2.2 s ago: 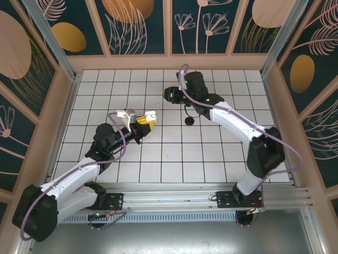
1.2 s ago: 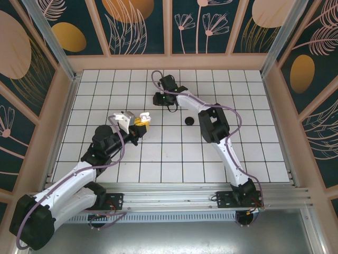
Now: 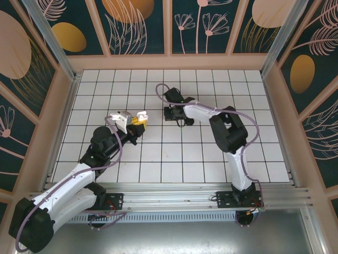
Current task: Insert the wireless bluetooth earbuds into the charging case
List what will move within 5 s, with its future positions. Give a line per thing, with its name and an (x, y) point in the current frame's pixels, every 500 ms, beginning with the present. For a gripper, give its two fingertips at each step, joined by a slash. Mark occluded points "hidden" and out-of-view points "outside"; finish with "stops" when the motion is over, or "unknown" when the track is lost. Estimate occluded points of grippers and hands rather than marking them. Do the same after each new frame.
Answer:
white charging case: (142, 116) (143, 116) (142, 116) (141, 116) (141, 117) (141, 117) (141, 117) (141, 117) (143, 118) (149, 116) (155, 110)
robot's left gripper: (142, 119)/(145, 120) (143, 119)/(146, 121) (143, 119)/(145, 121) (142, 120)/(144, 121) (142, 120)/(144, 122) (142, 120)/(144, 122) (141, 121)/(144, 122) (141, 121)/(144, 122) (143, 121)/(146, 123) (149, 119)/(152, 121) (155, 113)/(157, 115)
robot's right gripper: (169, 116)/(170, 116) (173, 132)/(174, 132) (169, 131)/(174, 132) (170, 125)/(176, 127) (167, 130)/(173, 130) (168, 133)/(174, 133) (169, 134)/(174, 134) (171, 135)/(174, 135) (172, 133)/(175, 133) (172, 113)/(176, 113) (178, 97)/(181, 97)

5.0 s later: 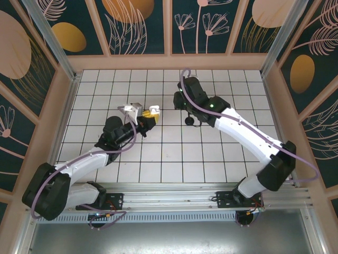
white charging case: (155, 110) (159, 107) (164, 105) (165, 104) (165, 104) (166, 104) (172, 102) (176, 104) (179, 108) (180, 110) (180, 114)
robot's left gripper: (155, 113)/(157, 115) (165, 109)/(167, 111) (166, 107)/(168, 109) (167, 107)/(169, 109) (167, 107)/(169, 109) (167, 107)/(169, 109) (172, 105)/(173, 107) (177, 106)/(178, 108) (180, 108)/(180, 110) (180, 110)/(181, 112) (182, 113)/(182, 115)
robot's right gripper: (178, 97)/(181, 97) (177, 94)/(180, 94) (172, 96)/(175, 97) (169, 100)/(172, 100) (168, 100)/(173, 101) (168, 100)/(174, 100) (190, 91)/(197, 93) (178, 98)/(182, 97) (176, 102)/(179, 102) (178, 104)/(179, 103) (180, 109)/(183, 108)

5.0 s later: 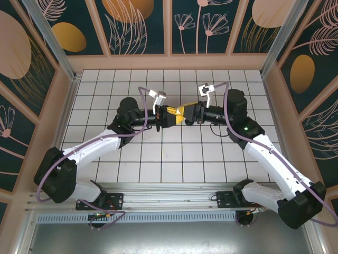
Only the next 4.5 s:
white charging case: (180, 114) (177, 110) (175, 110) (174, 113) (173, 117) stops
robot's left gripper: (182, 113)/(182, 115) (180, 107)/(180, 108) (171, 120)/(172, 121) (164, 118)/(166, 119) (168, 121)/(170, 121) (165, 119)/(173, 119) (133, 89)/(150, 91) (94, 117)/(113, 114) (90, 119)/(110, 115) (90, 118)/(109, 115)
robot's right gripper: (180, 109)/(182, 107) (186, 111)/(192, 108) (194, 111)/(202, 114) (197, 117)/(205, 121) (198, 120)/(207, 124) (204, 113)/(214, 117) (232, 103)/(250, 111) (228, 114)/(245, 117) stops

